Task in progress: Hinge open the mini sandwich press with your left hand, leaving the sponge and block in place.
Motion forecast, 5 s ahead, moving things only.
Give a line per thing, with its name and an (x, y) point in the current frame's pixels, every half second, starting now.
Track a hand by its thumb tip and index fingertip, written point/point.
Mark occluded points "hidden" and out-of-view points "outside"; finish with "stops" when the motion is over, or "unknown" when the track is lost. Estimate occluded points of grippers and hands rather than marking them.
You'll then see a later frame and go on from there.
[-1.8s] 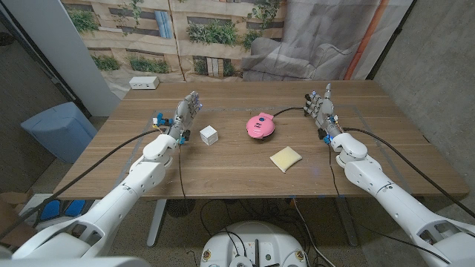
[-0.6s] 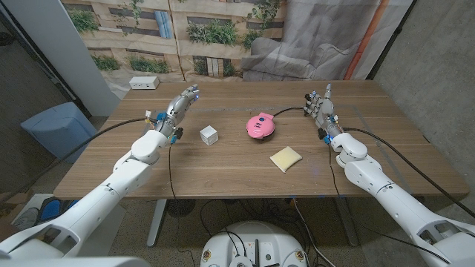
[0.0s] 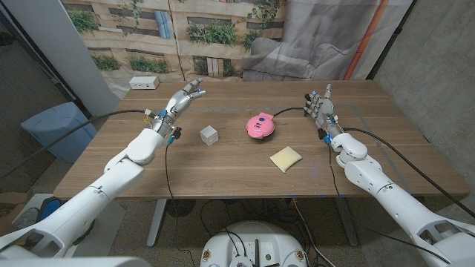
left robot hand: (205, 92)/(201, 79) (215, 101)/(215, 85) (226, 110)/(229, 90) (237, 119)/(243, 96) (245, 130)/(254, 105) (247, 134)/(257, 109) (248, 137)/(258, 112) (247, 139)/(257, 115) (247, 141)/(256, 118) (250, 143)/(258, 119) (254, 145)/(261, 120)

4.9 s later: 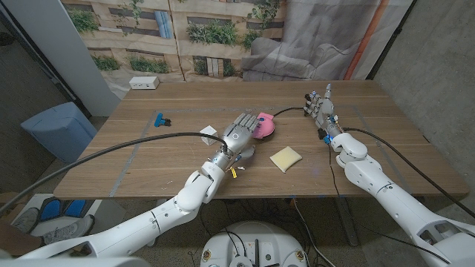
left robot hand: (254, 145)/(260, 120) (256, 144)/(262, 120) (257, 142)/(264, 120) (258, 140)/(265, 119) (258, 138)/(265, 119) (257, 137)/(264, 119) (257, 135)/(264, 118) (257, 133)/(264, 117) (257, 130)/(264, 114) (258, 125)/(265, 110) (259, 122)/(266, 106)

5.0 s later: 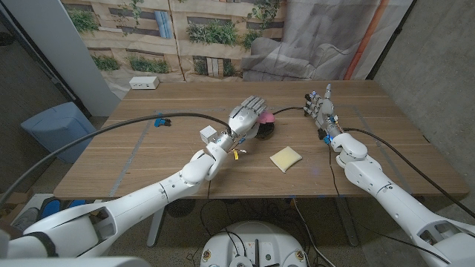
pink mini sandwich press: (261, 125) (261, 124) (261, 123) (262, 122) (262, 120) (262, 119) (263, 118) (263, 117) stops
left robot hand: (259, 122)/(266, 106) (260, 118)/(267, 102) (261, 114)/(268, 99) (263, 111)/(270, 95) (264, 108)/(272, 92) (265, 105)/(273, 90) (266, 103)/(274, 87) (267, 102)/(276, 86) (268, 101)/(277, 86) stops

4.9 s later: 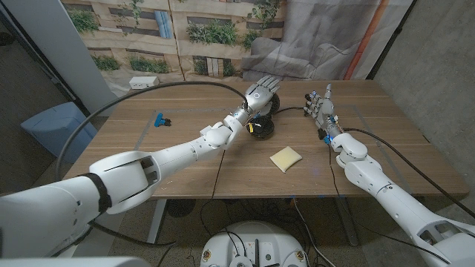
left robot hand: (272, 100)/(280, 86) (273, 100)/(281, 85) (272, 99)/(280, 84) (267, 99)/(275, 82) (261, 98)/(267, 79) (255, 97)/(257, 76) (252, 93)/(248, 73) (243, 89)/(237, 73) (233, 84)/(226, 72) (221, 83)/(213, 74) (213, 82)/(205, 76)

